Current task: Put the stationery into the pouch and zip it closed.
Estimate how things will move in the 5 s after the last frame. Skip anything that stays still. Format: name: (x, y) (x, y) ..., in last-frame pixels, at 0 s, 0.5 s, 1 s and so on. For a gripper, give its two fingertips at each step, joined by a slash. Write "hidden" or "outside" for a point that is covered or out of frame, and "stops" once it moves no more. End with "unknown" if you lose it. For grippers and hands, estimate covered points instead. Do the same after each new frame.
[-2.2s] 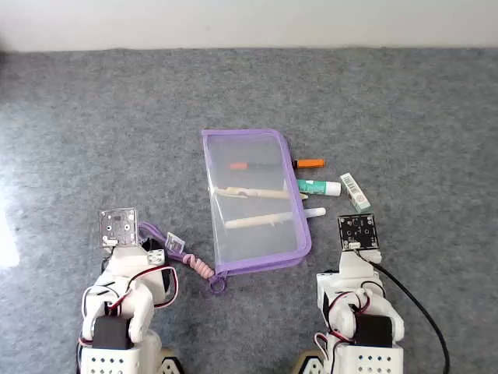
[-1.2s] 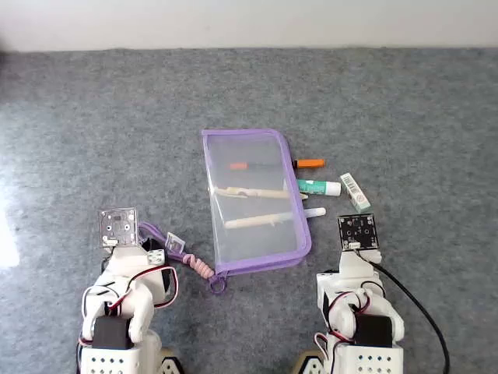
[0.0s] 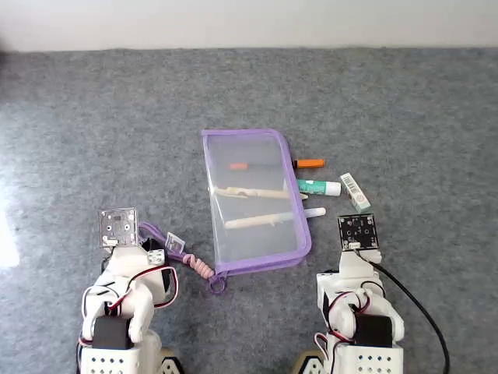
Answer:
translucent purple zipper pouch: (254, 200) (254, 200) (254, 200) (252, 197) (229, 178) (214, 167) stops
right gripper: (349, 265)/(341, 266) (343, 261)/(334, 264) (327, 254)/(309, 260) (310, 248)/(292, 256) (297, 214)/(277, 220) (275, 201)/(255, 209) (249, 213)/(228, 225) (223, 225)/(201, 240) (223, 230)/(200, 244) (229, 234)/(206, 245) (233, 238)/(211, 247)

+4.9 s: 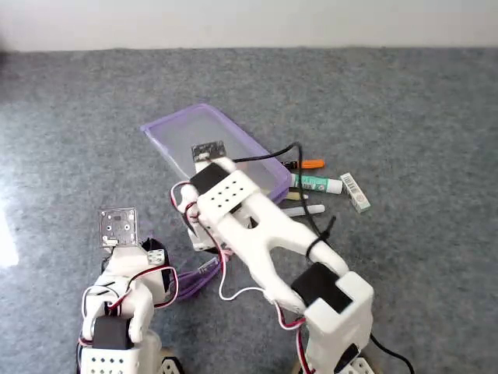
translucent purple zipper pouch: (216, 165) (216, 165) (215, 165) (213, 165) (211, 167) (210, 171) (208, 175) (207, 175) (207, 174) (212, 177) (220, 185)
left gripper: (134, 242)/(149, 239) (134, 242)/(149, 239) (134, 242)/(149, 239) (134, 242)/(149, 239) (135, 236)/(155, 234) (138, 226)/(167, 225) (141, 217)/(178, 217) (136, 204)/(188, 206) (130, 195)/(192, 198) (144, 198)/(203, 205) (147, 202)/(205, 211)
right gripper: (233, 237)/(210, 246) (231, 242)/(215, 249) (229, 243)/(220, 249) (231, 239)/(222, 245) (230, 235)/(221, 242) (227, 231)/(218, 238) (224, 226)/(216, 234) (225, 222)/(217, 231) (230, 222)/(221, 232) (235, 228)/(225, 237) (243, 240)/(234, 249)

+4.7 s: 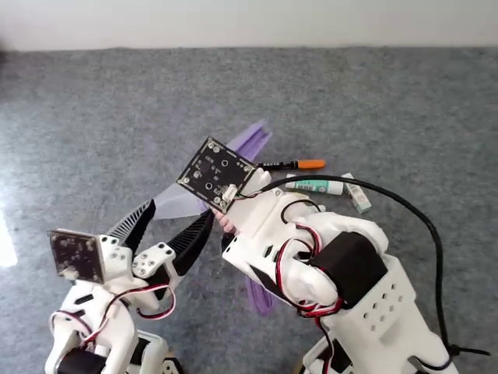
translucent purple zipper pouch: (214, 178) (224, 189) (233, 201) (231, 189) (235, 160) (198, 170) (173, 183) (184, 196) (185, 192) (183, 191) (177, 194)
left gripper: (153, 199)/(211, 210) (143, 204)/(201, 211) (134, 209)/(191, 211) (128, 223)/(184, 225) (77, 213)/(137, 200) (74, 226)/(135, 211) (72, 238)/(134, 221) (74, 243)/(136, 227) (80, 233)/(142, 224) (99, 226)/(140, 223) (110, 228)/(125, 227)
right gripper: (236, 229)/(226, 238) (247, 247)/(238, 256) (259, 265)/(251, 274) (259, 238)/(250, 247) (264, 145)/(253, 153) (235, 180)/(225, 188) (214, 211)/(204, 221) (218, 221)/(210, 229) (217, 218)/(209, 227) (221, 223)/(213, 232) (242, 225)/(234, 235)

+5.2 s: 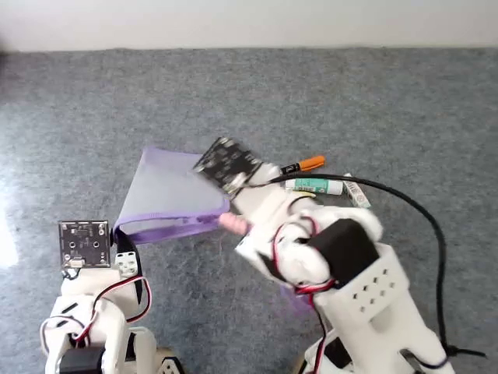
translucent purple zipper pouch: (174, 196) (191, 196) (188, 193) (172, 197) (164, 202) (163, 207) (162, 212) (162, 211) (162, 205) (155, 204) (148, 203)
left gripper: (111, 230)/(118, 228) (116, 231)/(151, 233) (118, 221)/(147, 227) (116, 225)/(131, 228) (113, 229)/(123, 231) (111, 229)/(120, 232) (108, 230)/(117, 233) (109, 230)/(119, 233) (114, 230)/(124, 231) (106, 227)/(116, 227) (99, 224)/(107, 223)
right gripper: (254, 224)/(246, 234) (280, 211)/(272, 221) (285, 208)/(278, 218) (293, 186)/(286, 195) (305, 173)/(294, 182) (318, 171)/(302, 179) (332, 169)/(310, 176) (323, 163)/(300, 174) (300, 154)/(279, 171) (288, 157)/(270, 177) (277, 159)/(261, 183)

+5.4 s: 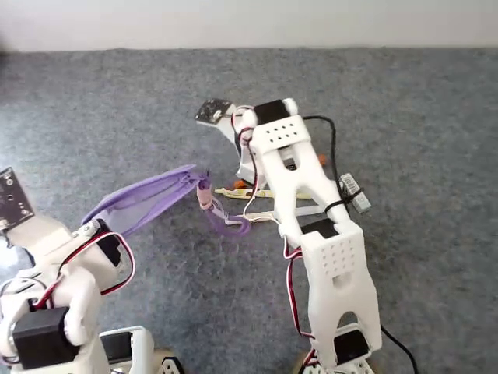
translucent purple zipper pouch: (142, 203) (142, 203) (142, 203) (142, 203) (142, 203) (142, 203) (143, 206) (141, 196) (144, 187) stops
orange and black marker: (279, 172) (278, 170) (281, 160) (281, 144) (268, 174) (237, 199) (154, 158) (123, 141) (118, 177) (122, 184) (127, 201)
green and white glue stick: hidden (316, 187) (316, 196) (314, 199) hidden hidden hidden (314, 199) stops
left gripper: (93, 221)/(100, 221) (93, 221)/(100, 221) (93, 221)/(100, 221) (93, 221)/(100, 221) (93, 221)/(100, 221) (93, 222)/(101, 221) (95, 222)/(103, 221) (92, 213)/(100, 212) (96, 208)/(104, 207) stops
right gripper: (268, 161)/(254, 187) (259, 168)/(251, 179) (262, 151)/(256, 160) (265, 124)/(257, 131) (254, 142)/(245, 149) (224, 156)/(212, 164) (145, 115)/(129, 125) (111, 103)/(94, 115) (104, 152)/(90, 166) (128, 152)/(109, 170) (207, 134)/(168, 167)

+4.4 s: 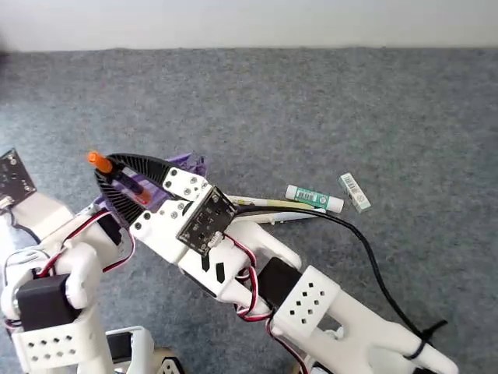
orange and black marker: (121, 180) (127, 201) stops
eraser with barcode sleeve: (355, 192) (355, 192) (355, 192) (355, 192) (355, 192) (354, 192) (347, 186) (315, 183) (249, 183) (198, 162) (162, 159)
right gripper: (111, 157)/(97, 171) (194, 131)/(154, 166) (260, 146)/(225, 169) (326, 162)/(295, 173) (364, 176)/(336, 180) (360, 183)/(337, 188) (352, 175)/(337, 179) (320, 170)/(303, 175) (253, 173)/(232, 181) (205, 147)/(182, 158) (166, 144)/(146, 160)

